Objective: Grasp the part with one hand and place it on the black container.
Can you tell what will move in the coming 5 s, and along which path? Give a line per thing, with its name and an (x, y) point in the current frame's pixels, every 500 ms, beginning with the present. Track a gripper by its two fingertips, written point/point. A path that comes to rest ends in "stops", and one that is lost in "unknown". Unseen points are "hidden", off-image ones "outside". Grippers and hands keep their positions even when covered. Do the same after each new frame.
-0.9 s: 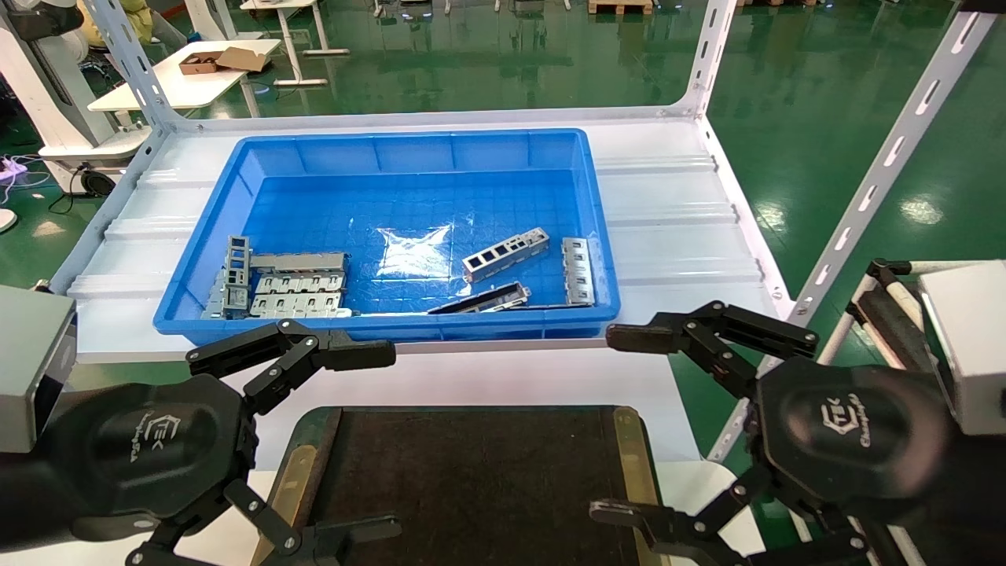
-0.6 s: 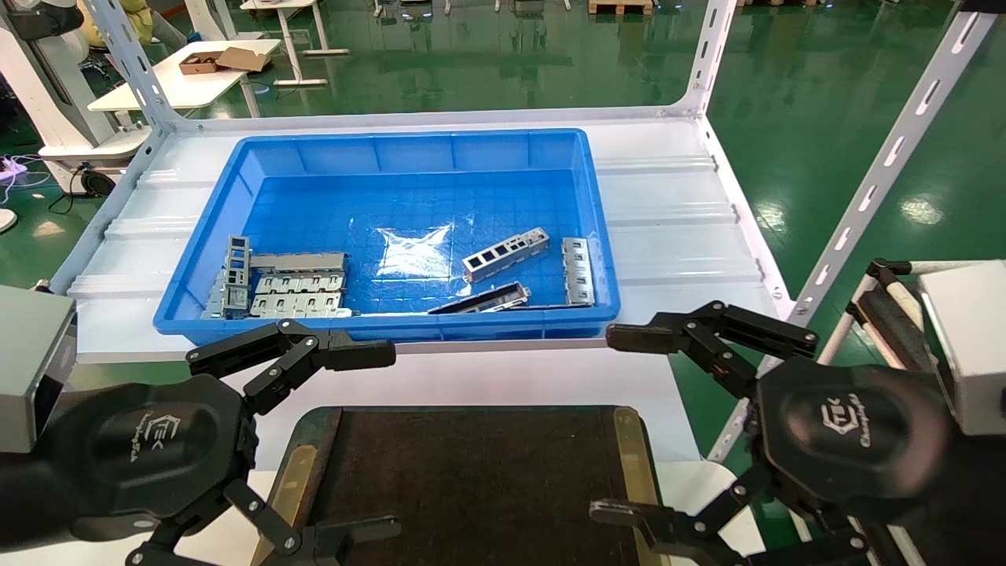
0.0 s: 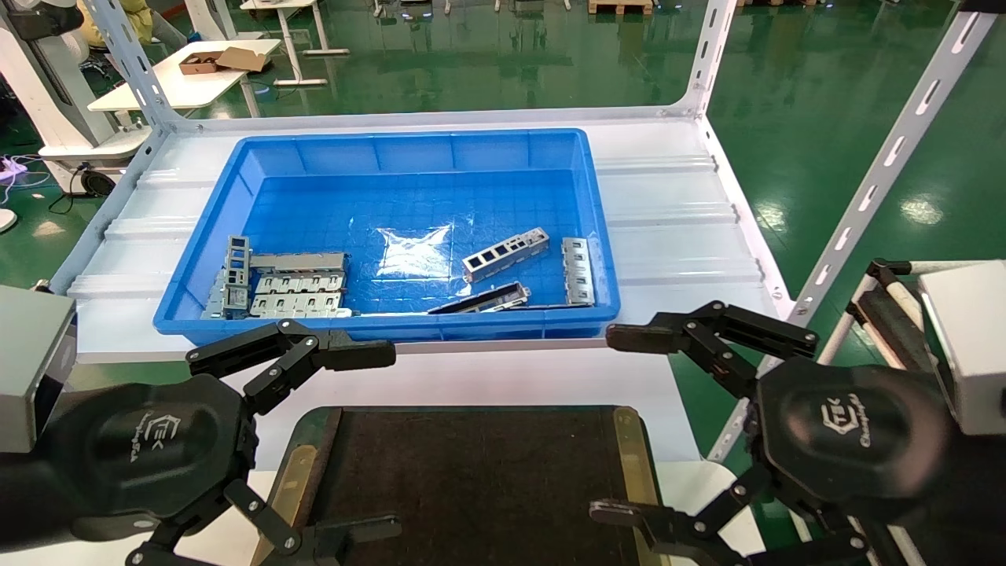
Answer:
perforated silver metal bracket: (506, 255) (506, 255) (506, 255) (506, 255) (506, 255) (506, 255) (506, 255) (506, 255) (511, 246) (534, 195) (552, 231)
robot's left gripper: (374, 514)/(373, 372) (392, 477)/(384, 350) (458, 364)/(431, 277) (513, 257)/(475, 199) (531, 222)/(490, 178) (524, 242)/(484, 202) (513, 260)/(476, 225) (507, 267)/(480, 243) (504, 256)/(493, 246) (521, 201)/(512, 193) (531, 217)/(524, 206)
robot's right gripper: (605, 509)/(606, 333) (605, 509)/(606, 333) (605, 509)/(606, 333) (605, 509)/(606, 333) (605, 509)/(606, 333) (605, 509)/(606, 333) (600, 500)/(601, 338) (582, 467)/(585, 359) (572, 430)/(574, 387) (571, 413)/(571, 403) (571, 412)/(571, 404)

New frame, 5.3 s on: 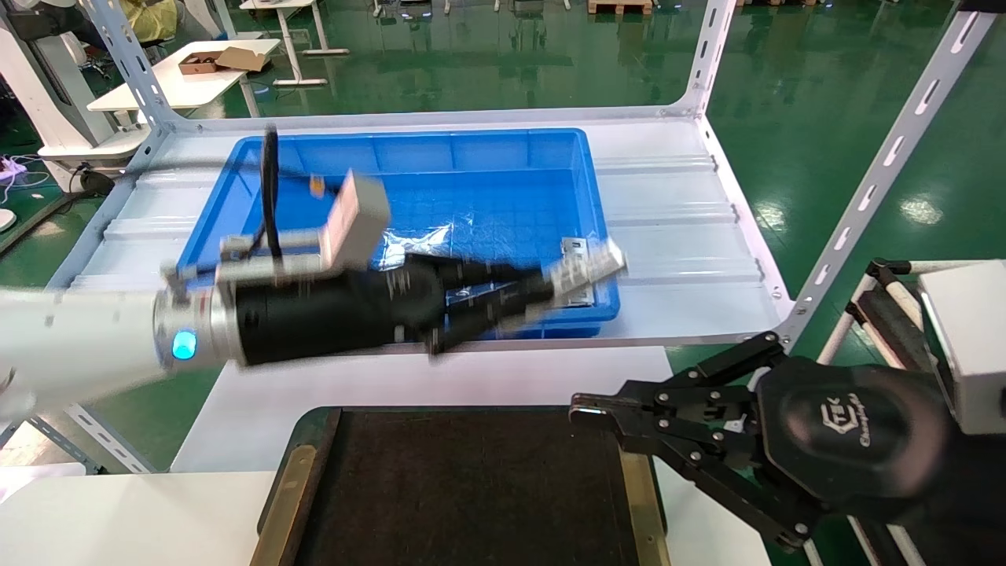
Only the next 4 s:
perforated silver metal bracket: (561, 288) (552, 462) (541, 493) (524, 466) (506, 459) (501, 462) stops
robot's left gripper: (533, 304)/(526, 291) (524, 489)/(517, 476) (533, 496)/(523, 489) (517, 463)/(507, 462) (504, 459)/(494, 459) (500, 463)/(490, 464) (508, 456)/(494, 457) (523, 457)/(492, 450) (513, 519)/(471, 484)
robot's right gripper: (571, 412)/(571, 404) (571, 412)/(571, 404) (571, 412)/(571, 404) (571, 412)/(571, 404) (571, 412)/(571, 404) (571, 413)/(571, 404) (571, 418)/(572, 399) (575, 446)/(578, 375) (593, 489)/(595, 344)

